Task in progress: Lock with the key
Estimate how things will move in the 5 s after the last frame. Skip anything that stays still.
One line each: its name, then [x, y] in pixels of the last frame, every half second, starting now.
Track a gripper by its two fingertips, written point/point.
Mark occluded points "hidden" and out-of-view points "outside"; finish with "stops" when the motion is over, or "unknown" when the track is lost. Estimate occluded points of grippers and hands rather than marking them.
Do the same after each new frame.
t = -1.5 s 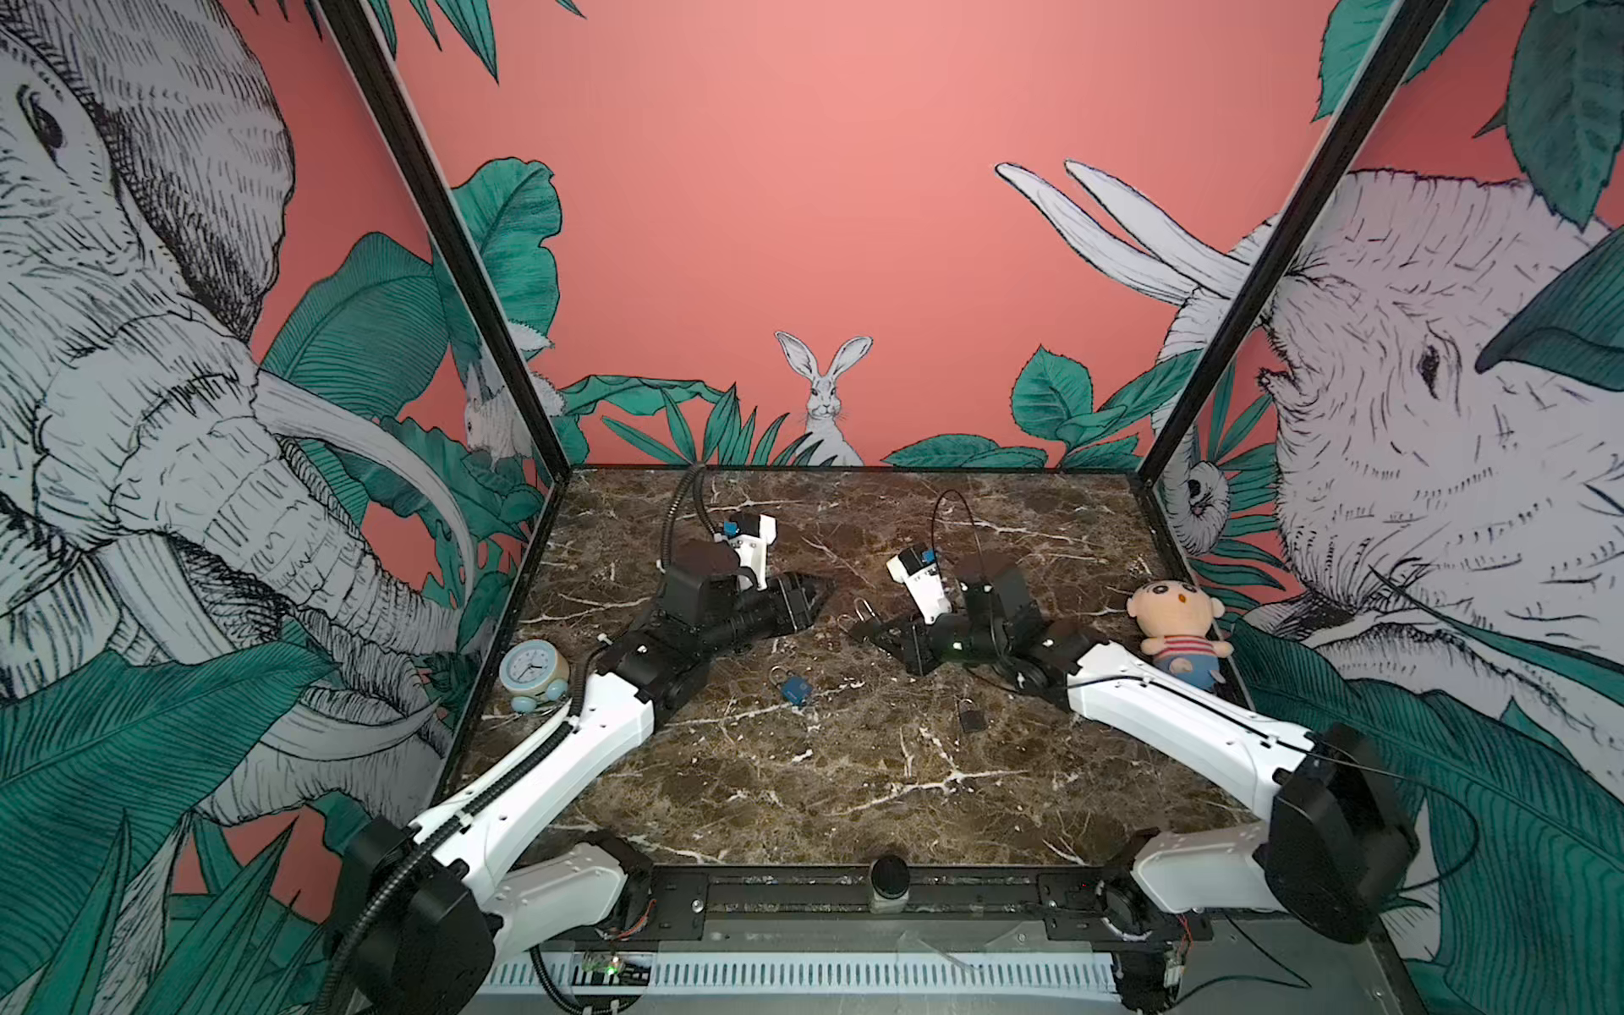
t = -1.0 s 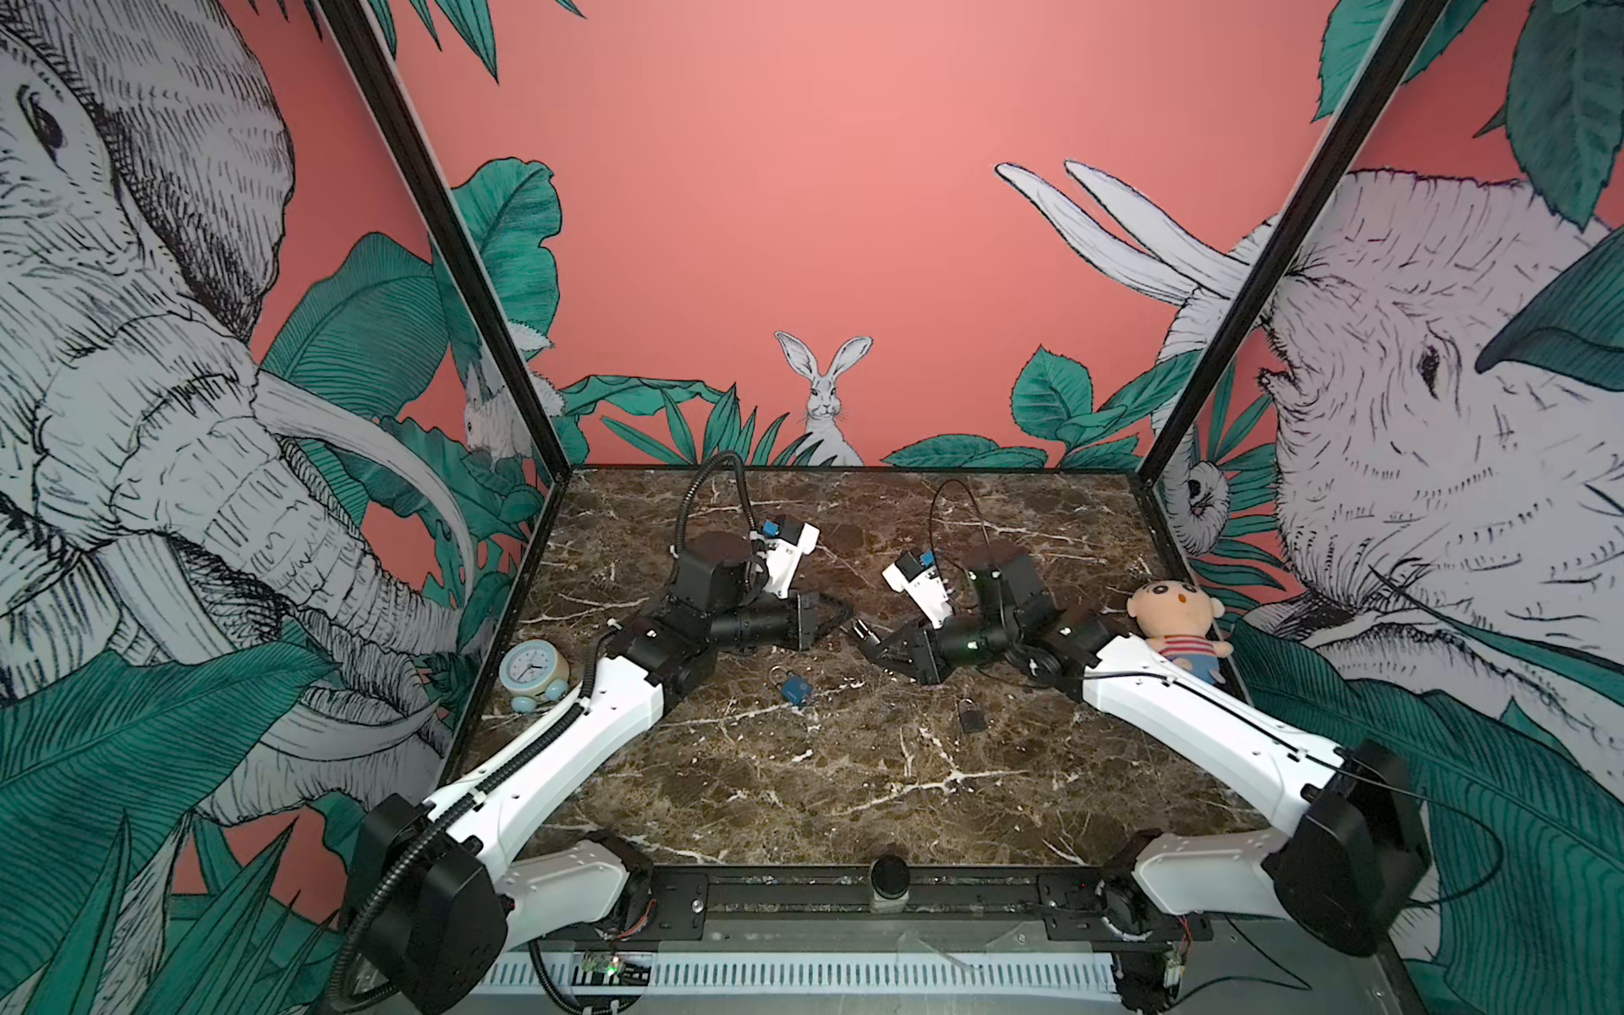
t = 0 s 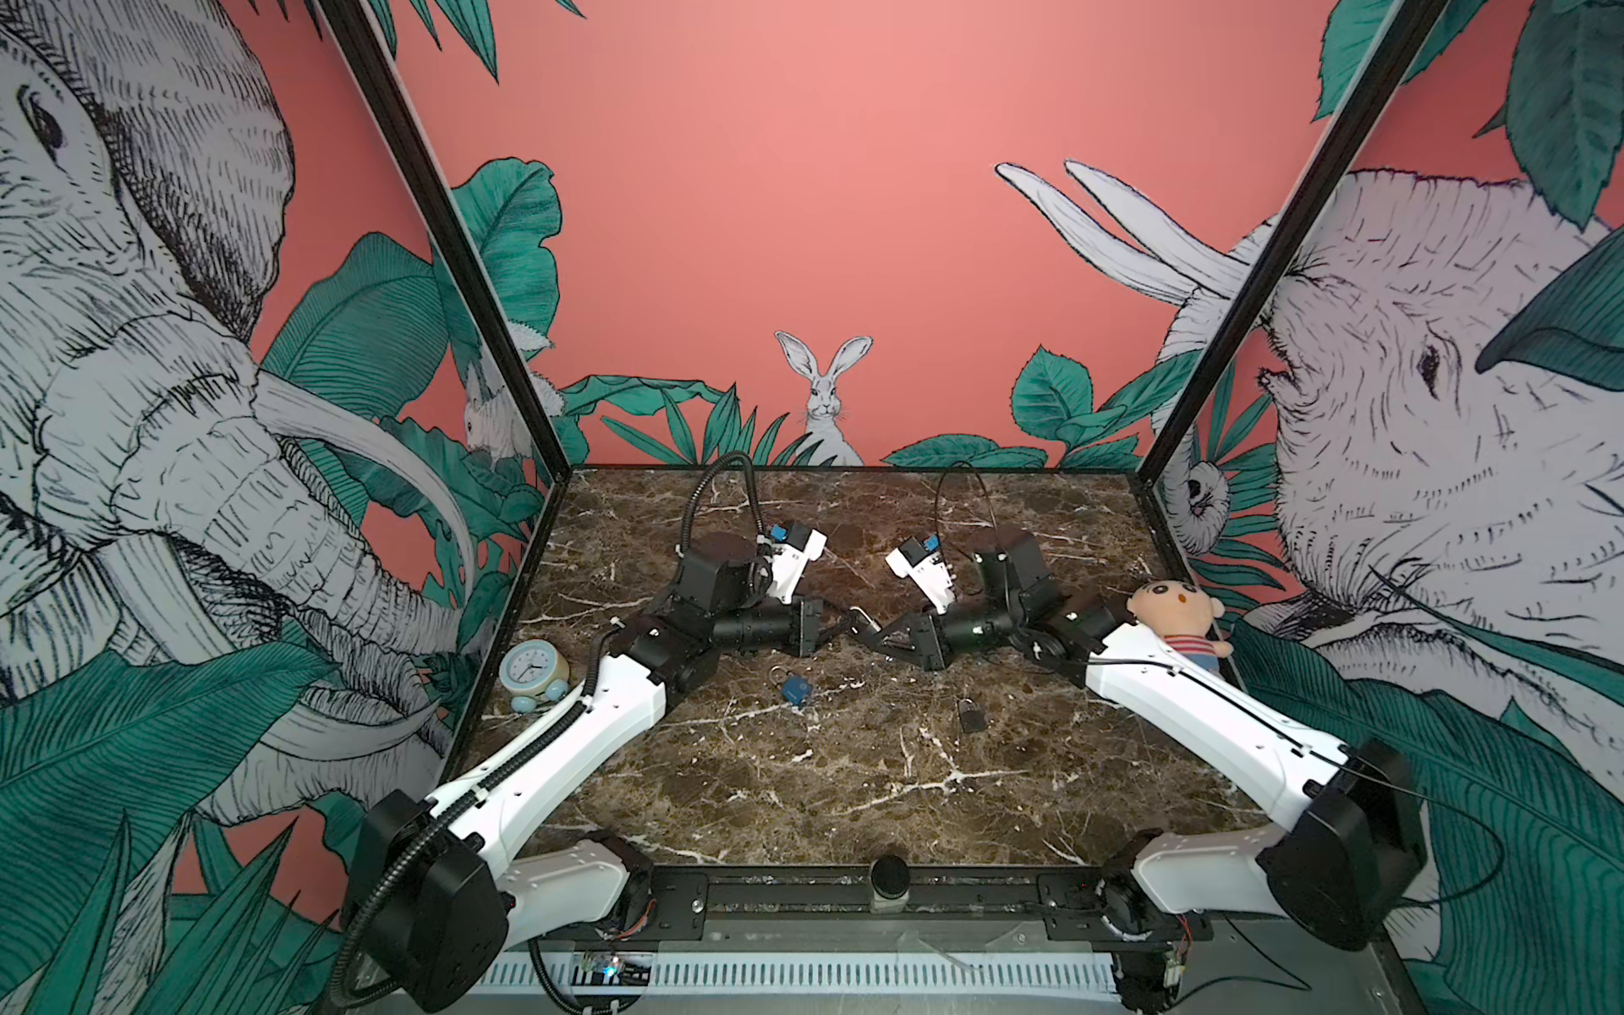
robot's left gripper: [855, 618]/[856, 618] [839, 609]/[850, 611] [845, 609]/[852, 610] [851, 615]/[855, 615] [854, 617]/[855, 617] [858, 620]/[858, 621] [858, 623]/[859, 624] [861, 632]/[862, 632] [863, 646]/[865, 646] [863, 657]/[864, 657] [854, 638]/[855, 638]

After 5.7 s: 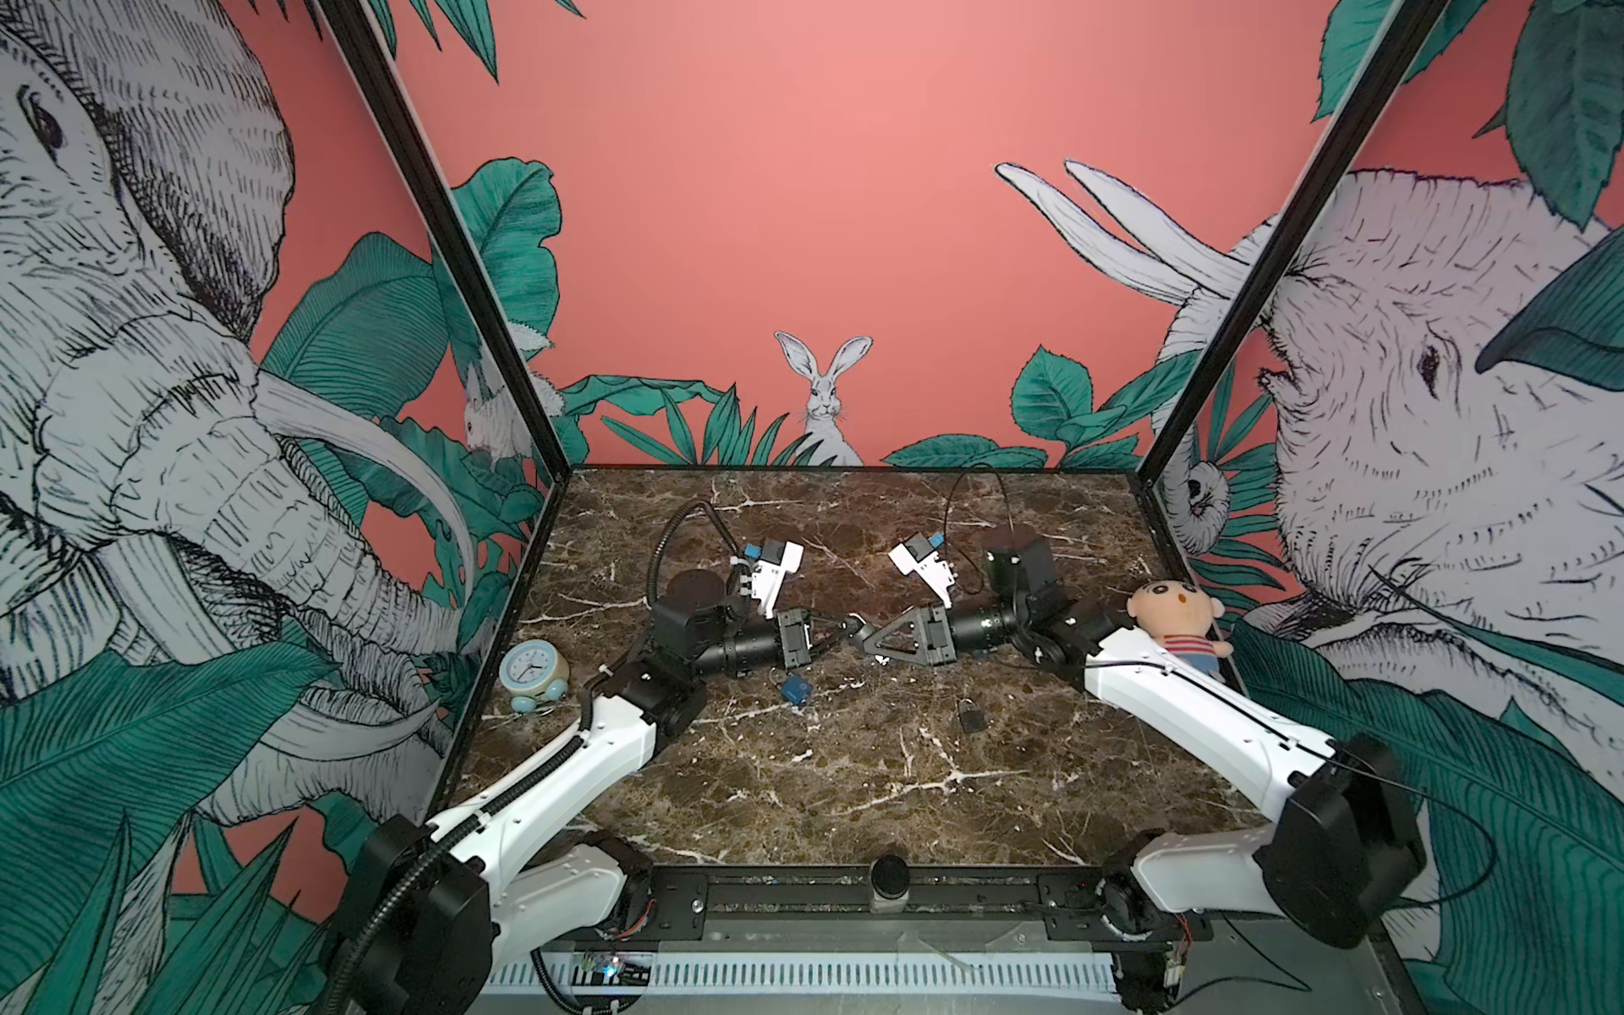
small black padlock: [855, 629] [855, 627] [848, 617] [847, 617] [845, 617] [845, 617] [845, 612] [843, 612] [829, 595] [829, 600] [868, 651]
small silver key: [863, 642] [863, 639] [863, 639] [863, 638] [865, 629] [860, 627] [858, 627] [856, 627] [860, 630] [898, 618] [944, 626]
robot's left gripper: [854, 625]/[857, 625] [855, 624]/[856, 624] [834, 602]/[835, 602] [834, 602]/[834, 602] [833, 602]/[834, 602] [835, 603]/[836, 603] [836, 598]/[836, 598] [832, 594]/[833, 594] [809, 571]/[810, 571] [811, 581]/[811, 581] [870, 631]/[871, 630]
robot's right gripper: [865, 650]/[866, 650] [864, 650]/[865, 649] [864, 657]/[868, 655] [866, 649]/[871, 647] [871, 631]/[877, 627] [863, 634]/[868, 631] [859, 634]/[861, 633] [858, 635]/[858, 635] [865, 645]/[865, 645] [900, 630]/[900, 630] [953, 635]/[953, 635]

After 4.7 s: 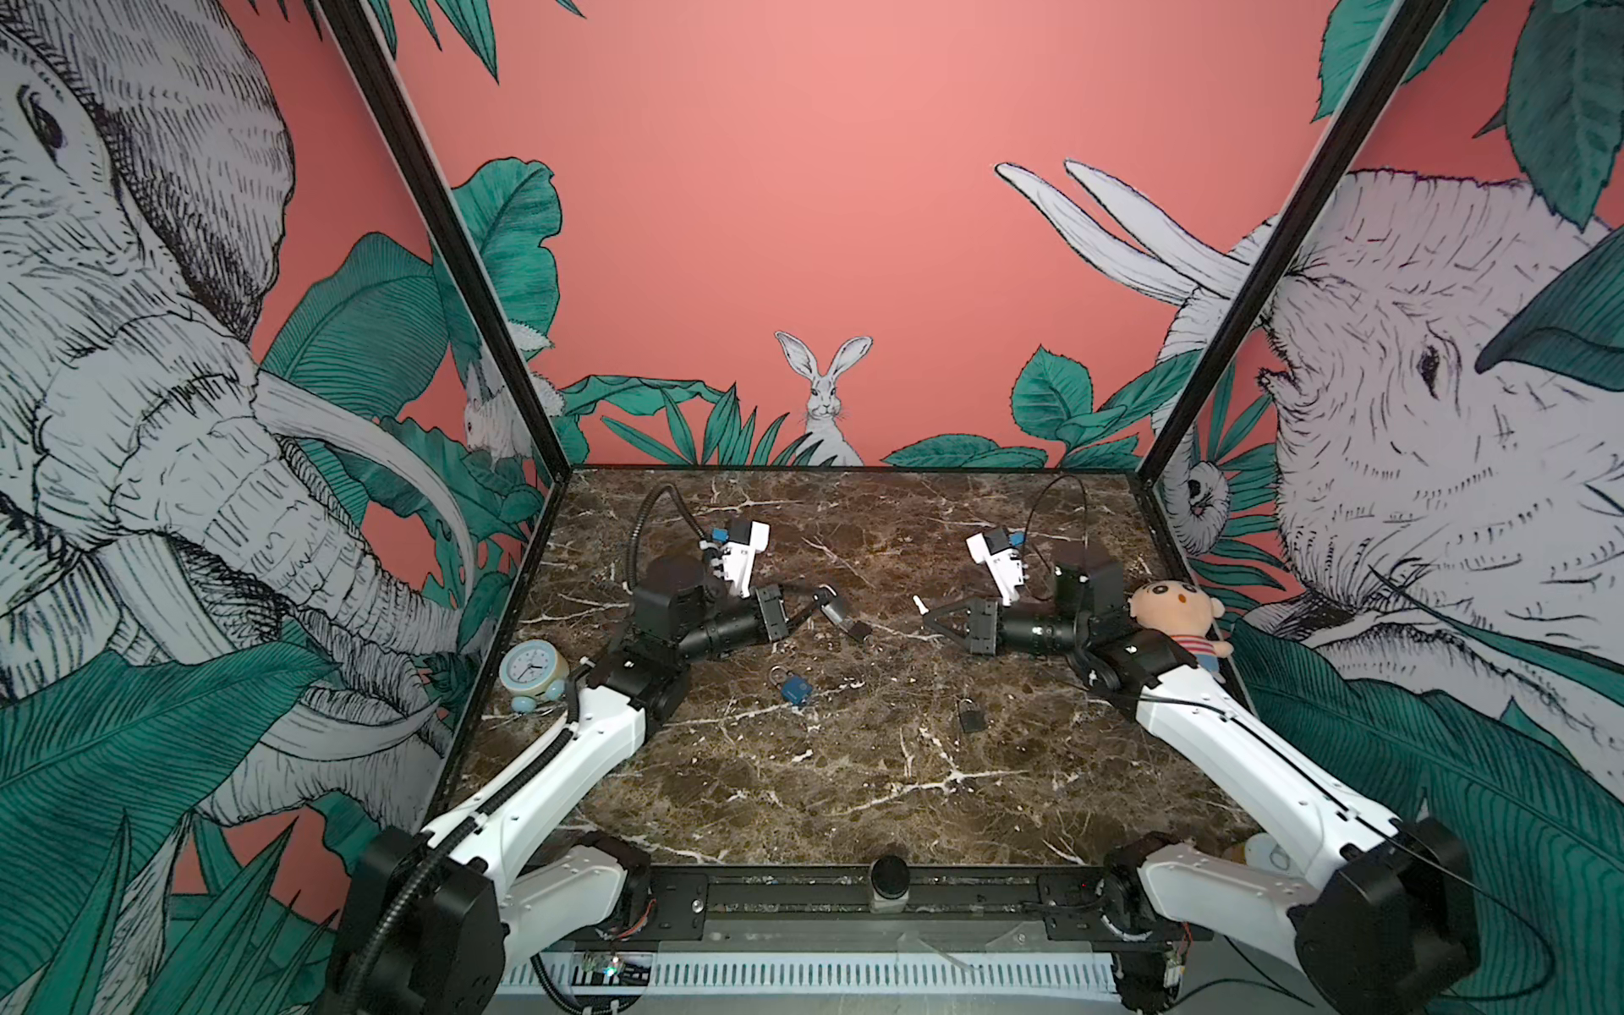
small black padlock: [835, 612] [891, 678] [919, 716] stops
small silver key: [921, 609] [959, 637] [966, 652] [965, 652] [962, 651] [961, 650] [975, 659] [969, 689] [949, 704] [941, 717] [936, 726]
robot's left gripper: [825, 595]/[826, 595] [888, 665]/[889, 665] [919, 703]/[920, 703] [919, 703]/[920, 703] [919, 711]/[920, 710] [913, 712]/[925, 710] [904, 695]/[917, 693] [867, 624]/[881, 624] [840, 629]/[855, 628] stops
robot's right gripper: [924, 620]/[924, 620] [964, 650]/[964, 650] [970, 667]/[970, 667] [965, 665]/[965, 665] [961, 663]/[961, 663] [961, 662]/[961, 662] [976, 662]/[976, 662] [975, 690]/[975, 690] [948, 709]/[948, 709] [940, 720]/[941, 720] [937, 723]/[937, 723]

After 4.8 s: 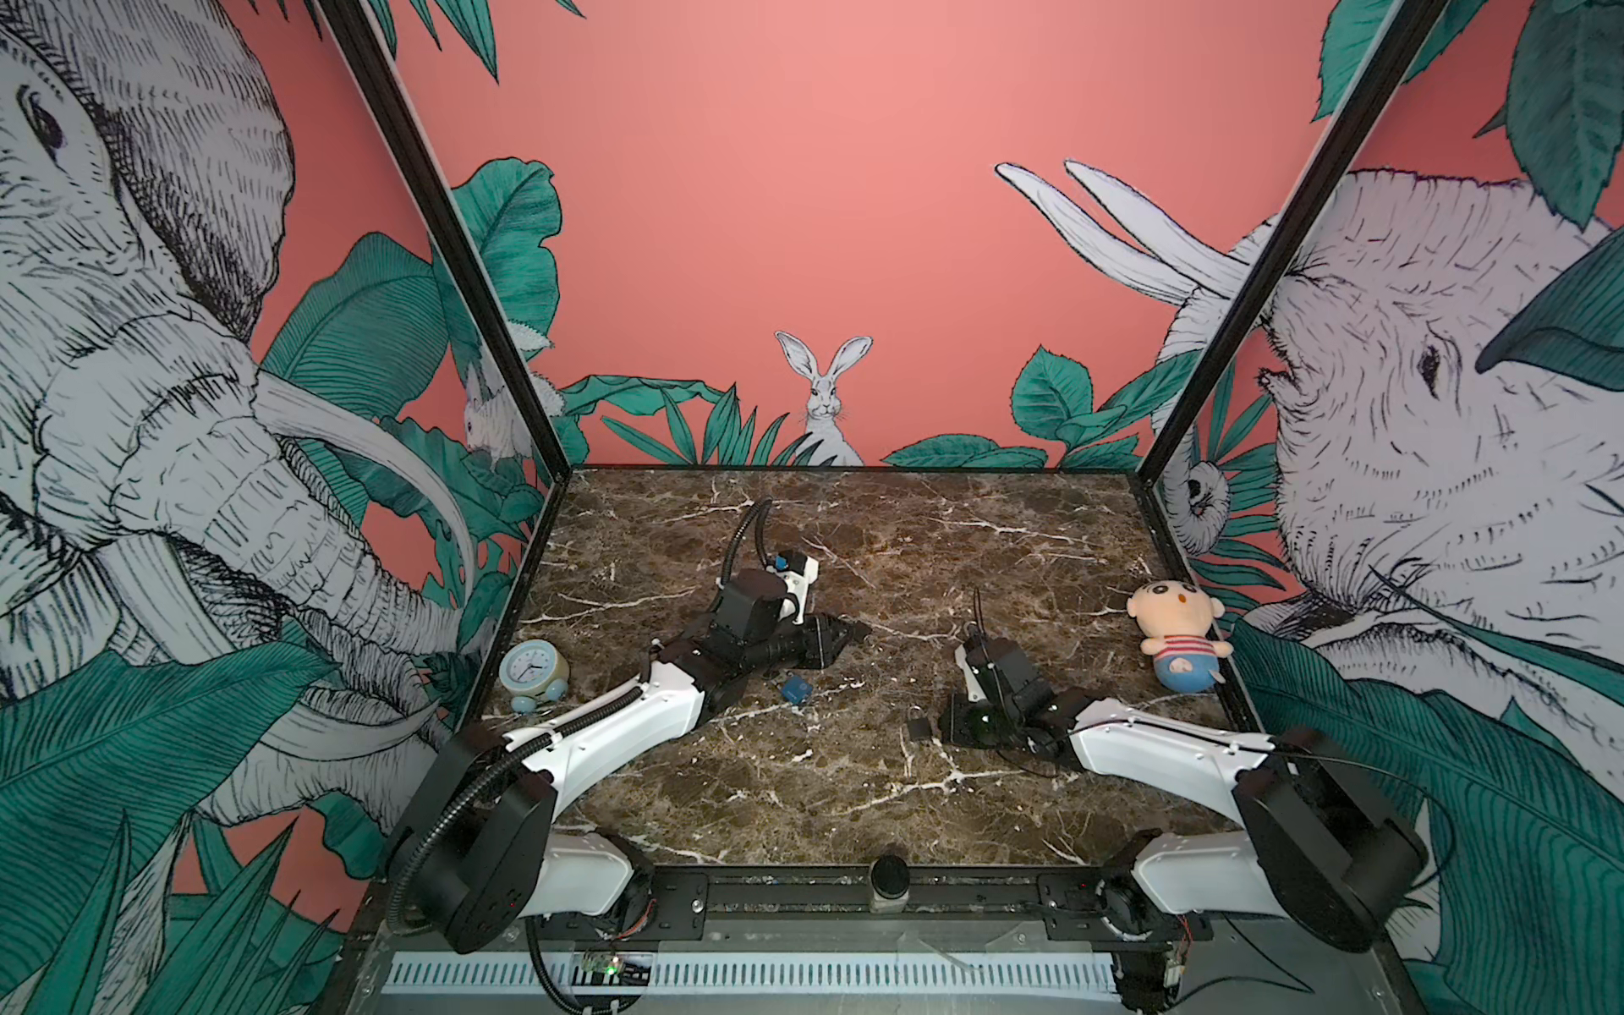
robot's left gripper: [838, 631]/[853, 630] [837, 633]/[852, 632] [825, 626]/[840, 624] [787, 623]/[801, 618] [775, 624]/[788, 618] [771, 624]/[783, 617] [766, 623]/[779, 616] [764, 626]/[777, 619] [760, 629]/[773, 622] [761, 626]/[770, 621] [773, 634]/[783, 629]
robot's right gripper: [939, 724]/[940, 724] [933, 723]/[941, 724] [923, 680]/[934, 680] [883, 641]/[902, 634] [850, 628]/[870, 616] [846, 637]/[867, 624] [841, 644]/[861, 632] stops

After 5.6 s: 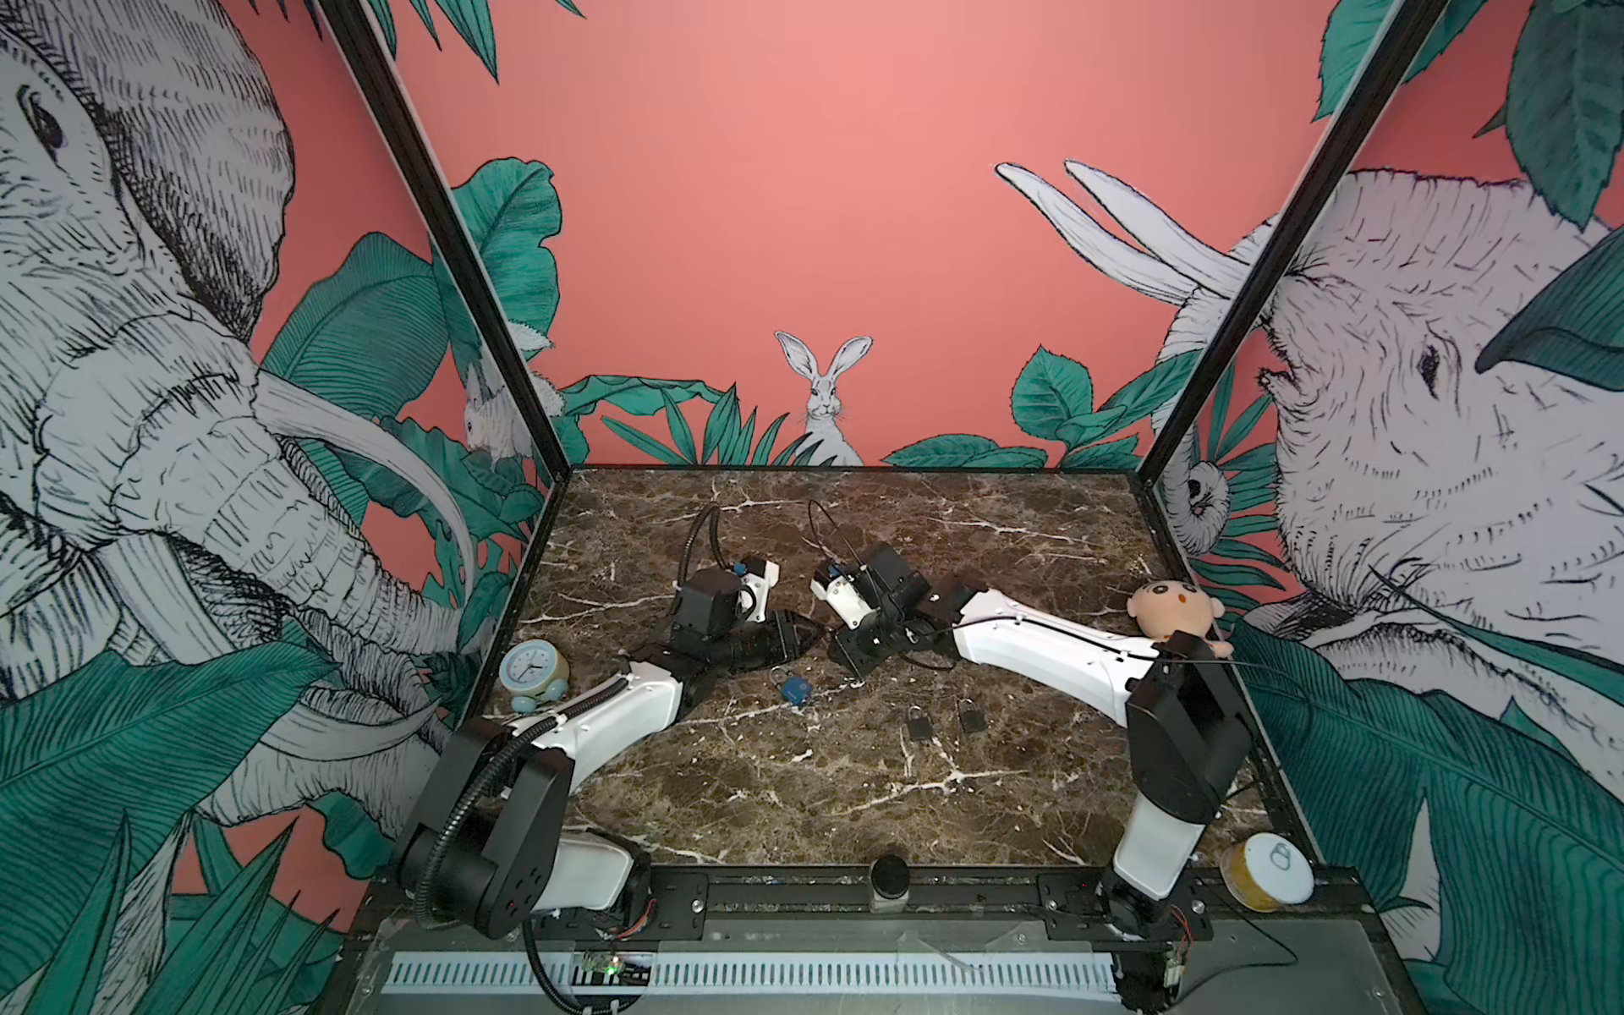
small silver key: hidden hidden hidden hidden hidden [878, 632] [869, 625] [858, 617] stops
robot's left gripper: [811, 635]/[824, 631] [815, 634]/[826, 630] [821, 636]/[829, 633] [825, 630]/[829, 628] [830, 627]/[831, 626] [820, 603]/[821, 603] [834, 590]/[835, 589] stops
robot's right gripper: [830, 656]/[841, 648] [827, 652]/[838, 644] [827, 652]/[838, 644] [827, 653]/[838, 645] [819, 656]/[840, 641] [879, 640]/[899, 632] [870, 633]/[888, 623] [854, 618]/[870, 607] [851, 616]/[862, 608] stops

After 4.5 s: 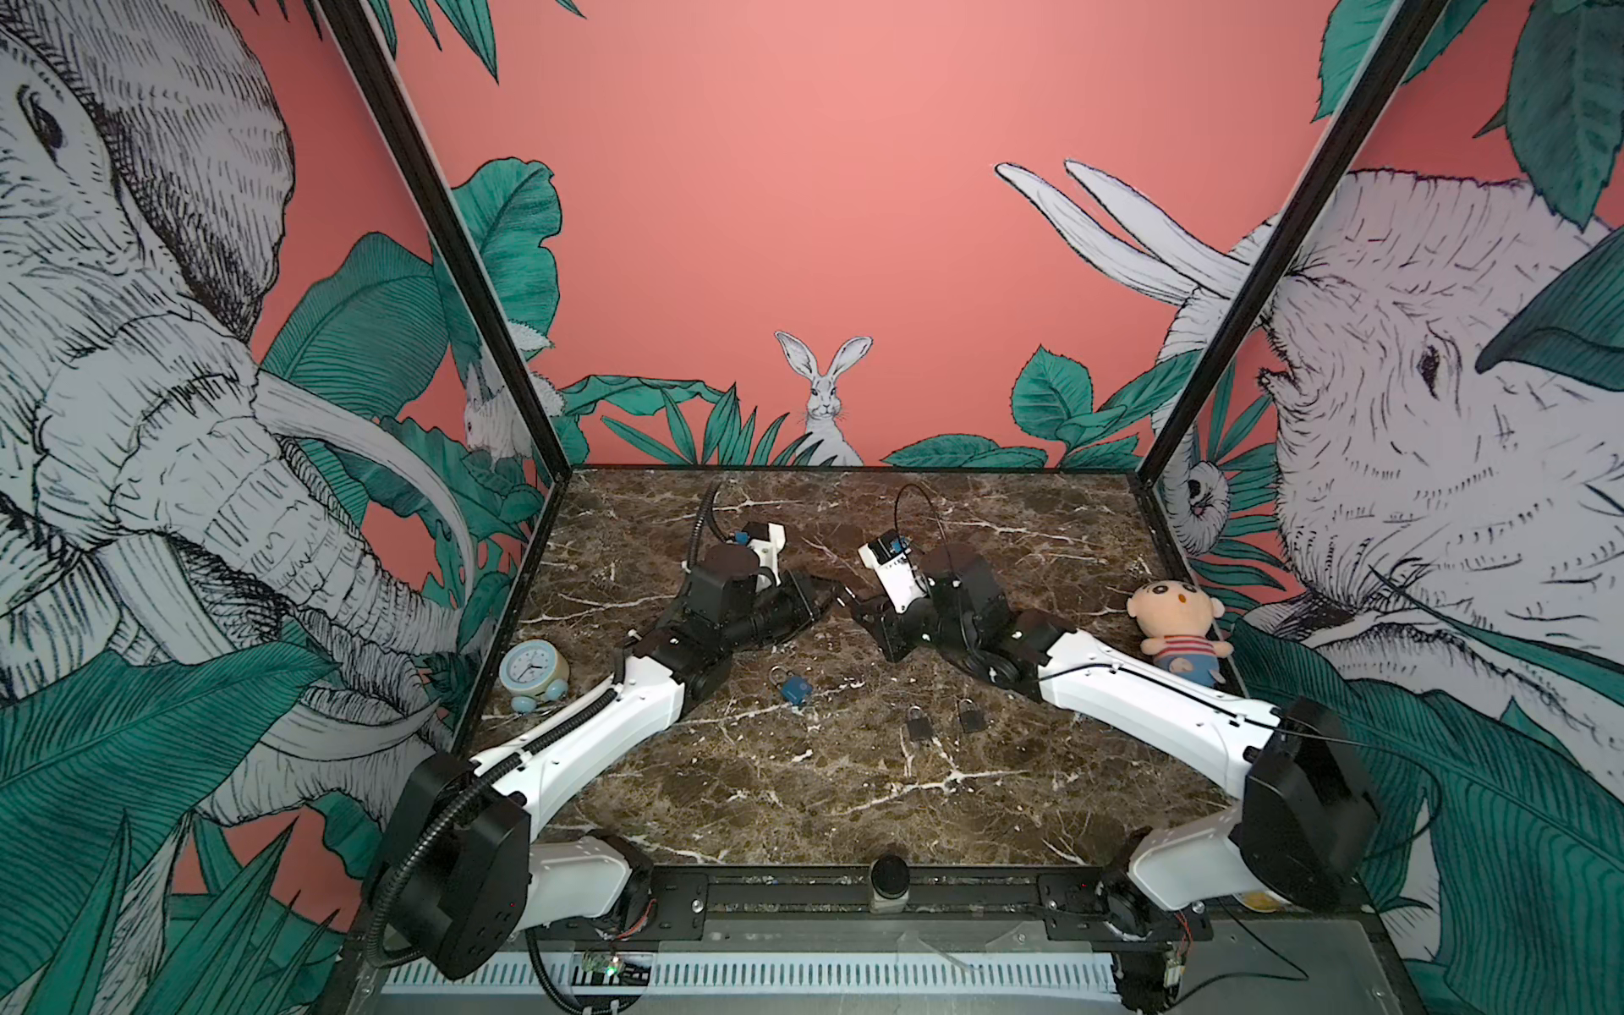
small silver key: [850, 609] [850, 609] [860, 606] [863, 619] [865, 622] [866, 622] [868, 622] [870, 624] stops
robot's right gripper: [851, 614]/[858, 609] [850, 616]/[854, 614] [869, 622]/[872, 620] [868, 634]/[871, 632] stops

